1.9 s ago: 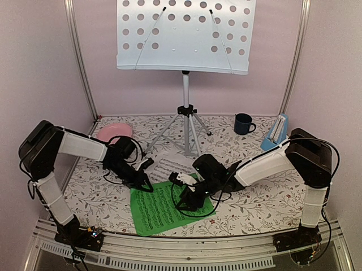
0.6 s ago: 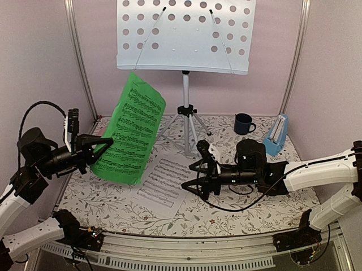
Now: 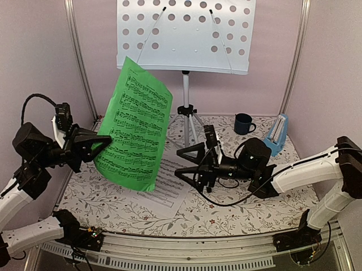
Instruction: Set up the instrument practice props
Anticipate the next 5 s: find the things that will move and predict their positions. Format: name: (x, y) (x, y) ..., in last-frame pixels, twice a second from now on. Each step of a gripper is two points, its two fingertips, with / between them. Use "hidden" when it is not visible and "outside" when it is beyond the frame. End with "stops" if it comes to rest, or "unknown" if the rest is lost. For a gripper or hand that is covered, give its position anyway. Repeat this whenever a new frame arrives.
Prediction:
green sheet music: (136, 126) (150, 120) (162, 100) (180, 57) (195, 70) (184, 94) (183, 85) (191, 83) (203, 38) (208, 16) (205, 18)
robot's left gripper: (112, 138)/(112, 138) (112, 134)/(112, 134) (122, 126)/(122, 131) (107, 78)/(115, 82) (127, 66)/(139, 82) (142, 77)/(150, 95) (148, 67)/(148, 67) (162, 64)/(162, 64) (134, 32)/(144, 36) (143, 20)/(157, 24) (147, 22)/(155, 25)
robot's right gripper: (175, 173)/(178, 154) (171, 157)/(168, 145) (184, 122)/(184, 122) (203, 67)/(203, 67) (215, 55)/(215, 55) (204, 81)/(204, 81) (213, 94)/(215, 87) (215, 68)/(217, 65) (238, 6)/(238, 6) outside outside

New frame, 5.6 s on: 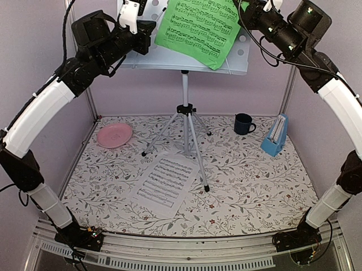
green sheet music: (203, 19) (195, 21) (193, 18) (178, 23) (167, 23) (159, 24) (153, 25) stops
robot's left gripper: (153, 25)/(153, 25) (151, 25)/(152, 25) (154, 24)/(154, 25) (158, 25)/(158, 25) (158, 25)/(158, 25) (158, 25)/(158, 25) (159, 25)/(159, 26) (159, 25)/(159, 26) (157, 24)/(166, 29) (147, 20)/(163, 28) (113, 50)/(129, 55)
robot's right gripper: outside (229, 1)/(229, 1) outside outside outside outside (181, 1)/(181, 1) (173, 5)/(179, 3) (169, 6)/(181, 2) (164, 9)/(187, 1) (195, 5)/(220, 0)

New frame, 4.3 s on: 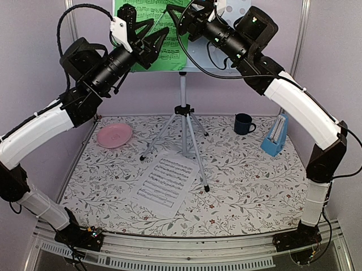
robot's left gripper: (154, 21)/(168, 30) (120, 27)/(137, 32) (125, 100)/(139, 106) (136, 164)/(147, 167) (129, 173)/(137, 169) (134, 169)/(140, 166) (137, 174)/(143, 171) (144, 174)/(149, 171) (151, 170)/(155, 166) (151, 171)/(155, 166) (149, 171)/(149, 171)
robot's right gripper: (167, 7)/(184, 1) (177, 7)/(202, 0) (212, 42)/(234, 35) (205, 148)/(219, 139) (183, 179)/(192, 171) (170, 178)/(176, 173) (175, 185)/(179, 182) (176, 186)/(179, 183) (176, 186)/(179, 183) (177, 186)/(179, 184) (181, 192)/(186, 186)

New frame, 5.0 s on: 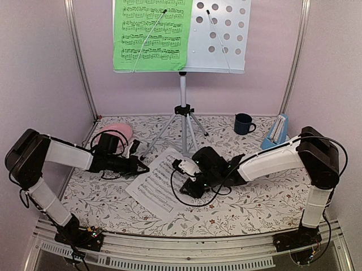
white sheet music: (163, 183) (156, 175) (150, 142) (160, 129) (175, 120) (175, 100) (171, 74) (168, 49) (161, 21) (171, 25) (173, 20)
robot's left gripper: (149, 170)/(149, 170) (143, 165)/(143, 165) (128, 147)/(128, 147) (123, 140)/(123, 140) (133, 132)/(133, 134) (143, 119)/(145, 125) (149, 112)/(149, 112) (150, 38)/(150, 38) outside (149, 9)/(149, 9) (150, 4)/(150, 4)
robot's right gripper: (181, 191)/(186, 184) (185, 177)/(197, 164) (199, 173)/(206, 162) (194, 157)/(196, 144) (202, 134)/(202, 134) (200, 133)/(200, 133) (204, 130)/(206, 123) (228, 61)/(240, 58) (217, 31)/(232, 30) (213, 30)/(218, 30) (216, 30)/(216, 30)

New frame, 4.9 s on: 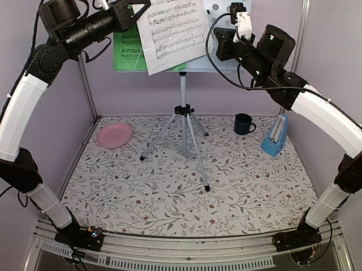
green sheet music: (152, 27) (152, 27) (152, 27) (153, 27) (157, 27) (161, 29) stops
white sheet music: (171, 19) (184, 23) (196, 26) (205, 26) (209, 27) (212, 28) stops
robot's left gripper: (148, 3)/(148, 3) (157, 4)/(157, 4) (175, 14)/(175, 14) (181, 10)/(181, 10) (186, 13)/(188, 14) (171, 3)/(184, 7) outside (115, 13)/(129, 16) (121, 11)/(133, 16) (130, 13)/(139, 16) (134, 11)/(145, 16)
robot's right gripper: (216, 30)/(216, 30) (215, 31)/(216, 30) (213, 31)/(213, 31) (211, 32)/(211, 32) (210, 32)/(212, 31) (205, 37)/(213, 34) (215, 31)/(228, 26) (217, 33)/(230, 29) (213, 37)/(226, 33) (210, 40)/(223, 36) (210, 40)/(223, 36)

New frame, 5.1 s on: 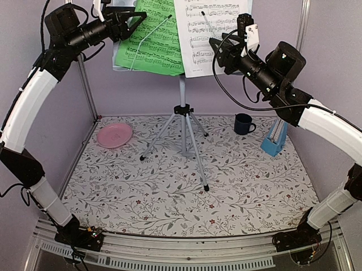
green sheet music: (162, 28) (161, 27) (169, 30) (169, 30) (167, 30) (164, 30) (157, 29) (149, 28) stops
white sheet music: (212, 28) (212, 29) (218, 24) (218, 24) (218, 24) (216, 26) (213, 28) (209, 30) (211, 29) stops
robot's left gripper: (134, 10)/(145, 15) (139, 5)/(147, 9) (138, 20)/(147, 24) (132, 26)/(142, 29) (139, 24)/(146, 27) (140, 12)/(142, 13) (138, 20)/(138, 20) (123, 9)/(123, 9) (122, 11)/(122, 11) stops
robot's right gripper: (210, 40)/(223, 36) (210, 41)/(222, 37) (210, 41)/(221, 37) (210, 41)/(221, 37) (210, 41)/(221, 37) (209, 42)/(220, 38) (208, 42)/(219, 38) (208, 42)/(218, 38) (216, 33)/(228, 29) (249, 19)/(271, 20) (231, 20)/(248, 22)

